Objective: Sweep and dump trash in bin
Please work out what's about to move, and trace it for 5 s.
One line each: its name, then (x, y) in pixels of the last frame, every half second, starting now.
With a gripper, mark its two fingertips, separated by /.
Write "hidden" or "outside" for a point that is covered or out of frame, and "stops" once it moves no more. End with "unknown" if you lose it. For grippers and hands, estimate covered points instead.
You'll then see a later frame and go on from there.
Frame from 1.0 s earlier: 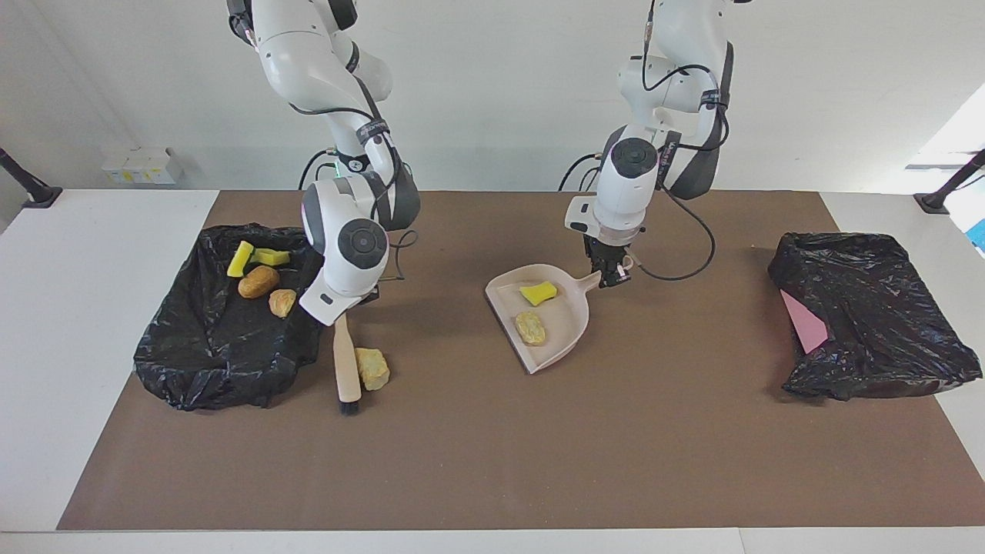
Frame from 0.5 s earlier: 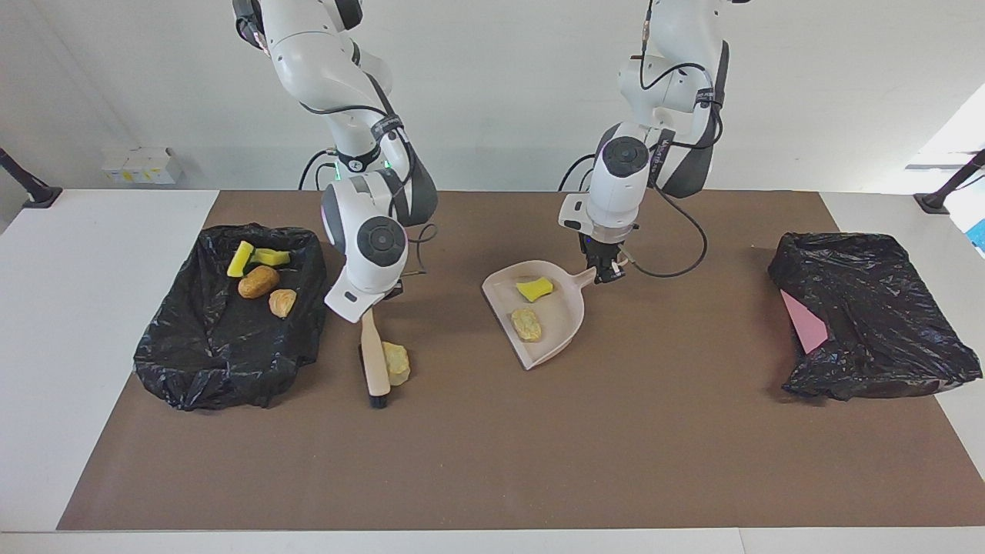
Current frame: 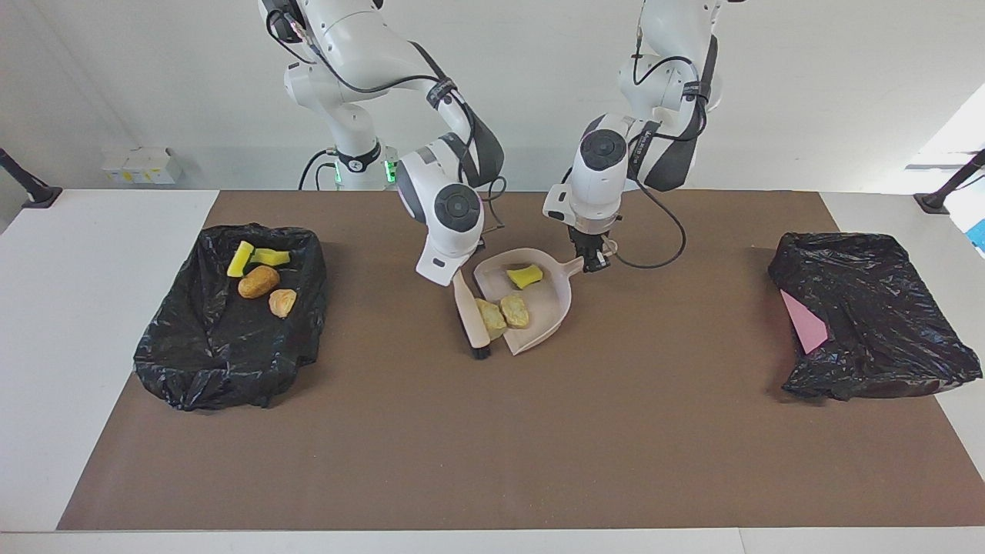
beige hand brush with black bristles: (469, 312) (494, 297) (501, 258) (506, 227) (514, 217) stops
pale pink dustpan: (526, 297) (526, 299) (575, 319) (631, 317) (711, 299) (793, 278) (859, 267) (900, 279) (937, 264) (923, 260) (872, 279)
large pale yellow food chunk: (489, 319) (515, 303) (562, 317) (617, 313) (695, 295) (775, 274) (837, 263) (845, 286) (828, 291) (827, 291) hidden
rounded pale yellow food chunk: (514, 311) (538, 303) (588, 321) (648, 319) (727, 302) (808, 281) (873, 269) (875, 284) (868, 301) (862, 302) hidden
bright yellow wedge scrap: (525, 275) (523, 279) (572, 294) (628, 288) (704, 271) (783, 252) (848, 240) (867, 259) (862, 273) (862, 274) hidden
robot's left gripper: (579, 261)/(585, 271) (579, 270)/(586, 280) (624, 290)/(631, 301) (693, 288)/(701, 300) (772, 271)/(781, 284) (858, 251)/(869, 264) (950, 231)/(961, 244) (983, 233)/outside outside outside (891, 223)/(908, 232)
robot's right gripper: (455, 258)/(465, 255) (466, 239)/(476, 235) (474, 207)/(485, 205) (500, 190)/(510, 189) (504, 179)/(513, 179) (511, 183)/(521, 182) (507, 185)/(525, 184) (501, 196)/(535, 196) (461, 215)/(502, 220) (376, 202)/(424, 208) (324, 197)/(376, 206)

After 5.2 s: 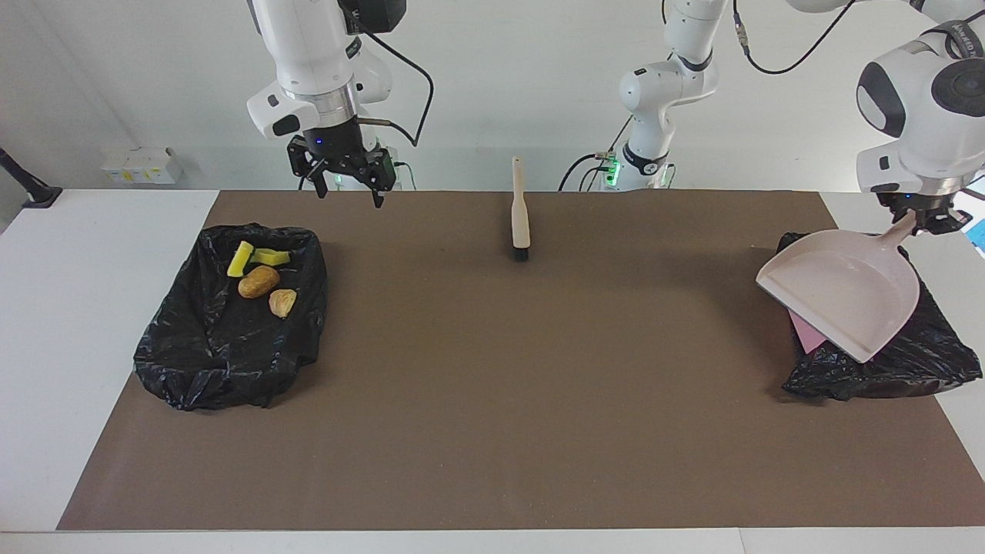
pale pink dustpan: (845, 289) (693, 314) (608, 320) (554, 351) (539, 354) stops
robot's left gripper: (820, 230)/(837, 238) (690, 236)/(707, 239) (601, 249)/(616, 250) (534, 292)/(547, 292) (523, 296)/(553, 295) (590, 311)/(632, 307) (678, 307)/(723, 307) (728, 276)/(780, 279) (744, 253)/(797, 256) (746, 236)/(798, 238) (747, 218)/(800, 220)
robot's right gripper: (322, 198)/(374, 208) (306, 194)/(358, 205) (274, 192)/(327, 200) (272, 191)/(327, 197) (261, 192)/(316, 197) stops

